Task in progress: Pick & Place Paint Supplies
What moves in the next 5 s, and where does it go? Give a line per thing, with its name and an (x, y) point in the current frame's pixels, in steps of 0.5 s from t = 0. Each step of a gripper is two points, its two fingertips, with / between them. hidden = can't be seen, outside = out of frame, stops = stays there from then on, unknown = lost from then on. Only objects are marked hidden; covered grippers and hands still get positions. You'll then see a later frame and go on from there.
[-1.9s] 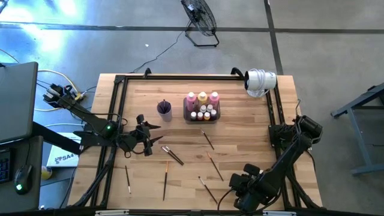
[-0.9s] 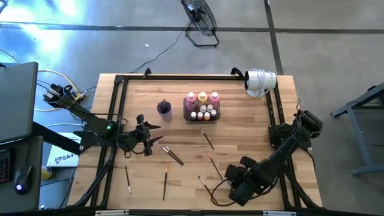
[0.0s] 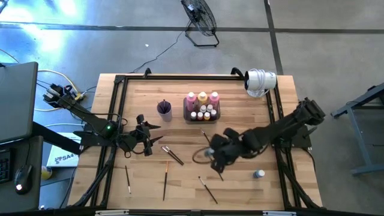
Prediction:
teal paint bottle with white cap: (210, 152) (196, 133) (192, 116) (195, 107) (197, 106) (196, 108) stops
robot's right gripper: (212, 153)/(214, 148) (196, 133)/(198, 129) (194, 116)/(196, 112) (197, 107)/(199, 104) (199, 105)/(201, 102) (199, 106)/(201, 103) (198, 110)/(200, 106) (198, 111)/(200, 107) stops

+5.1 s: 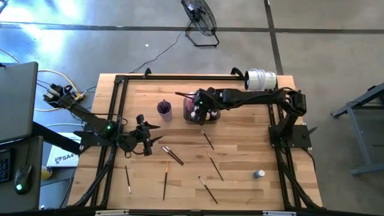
robot's left gripper: (161, 127)/(163, 136) (161, 127)/(163, 136) (161, 129)/(163, 138) (161, 129)/(163, 138) (161, 129)/(163, 138) (164, 130)/(166, 138) (170, 136)/(170, 137) (163, 124)/(163, 125) (155, 131)/(155, 131) stops
robot's right gripper: (196, 112)/(199, 106) (206, 128)/(207, 123) (220, 134)/(220, 134) (233, 129)/(233, 129) (237, 135)/(237, 135) (236, 135)/(236, 135) stops

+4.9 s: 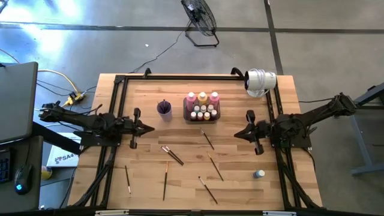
robot's right gripper: (234, 135)/(234, 135) (234, 135)/(234, 135) (234, 136)/(234, 136) (236, 134)/(236, 134) (236, 121)/(236, 121) (257, 126)/(257, 126) (268, 140)/(268, 140) (268, 149)/(268, 149) (276, 165)/(276, 165) (268, 165)/(268, 165) (268, 165)/(268, 165)

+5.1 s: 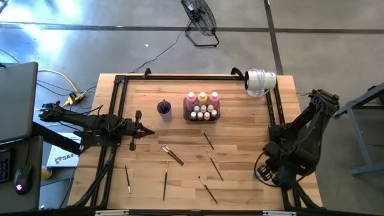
robot's right gripper: (268, 163)/(268, 163) (269, 171)/(269, 171) (268, 173)/(268, 173) (261, 178)/(266, 174) (259, 174)/(265, 169) (261, 175)/(267, 170) (258, 173)/(265, 168) (258, 172)/(265, 167) (258, 173)/(264, 168) (259, 173)/(263, 170) (258, 174)/(262, 171)

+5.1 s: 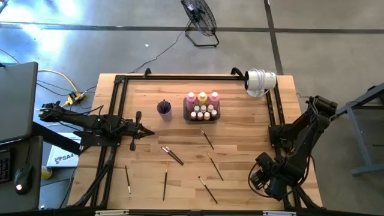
blue paint bottle with white cap: (259, 174) hidden (245, 161) (226, 145) (211, 131) (204, 121) (192, 112) (191, 106) (190, 106) stops
robot's right gripper: (258, 175)/(262, 172) (256, 172)/(260, 169) (247, 159)/(250, 156) (230, 145)/(231, 142) (215, 129)/(217, 126) (208, 122)/(209, 118) (194, 112)/(196, 109) (192, 106)/(194, 102) stops

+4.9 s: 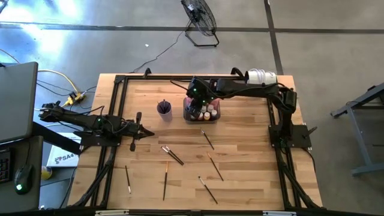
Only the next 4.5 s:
robot's right gripper: (191, 106)/(193, 103) (190, 108)/(192, 104) (190, 110)/(191, 106) (188, 109)/(190, 104) (191, 112)/(193, 107) (214, 129)/(214, 128) (216, 130)/(216, 130) (221, 129)/(221, 129) (221, 125)/(221, 125) (221, 124)/(221, 124)

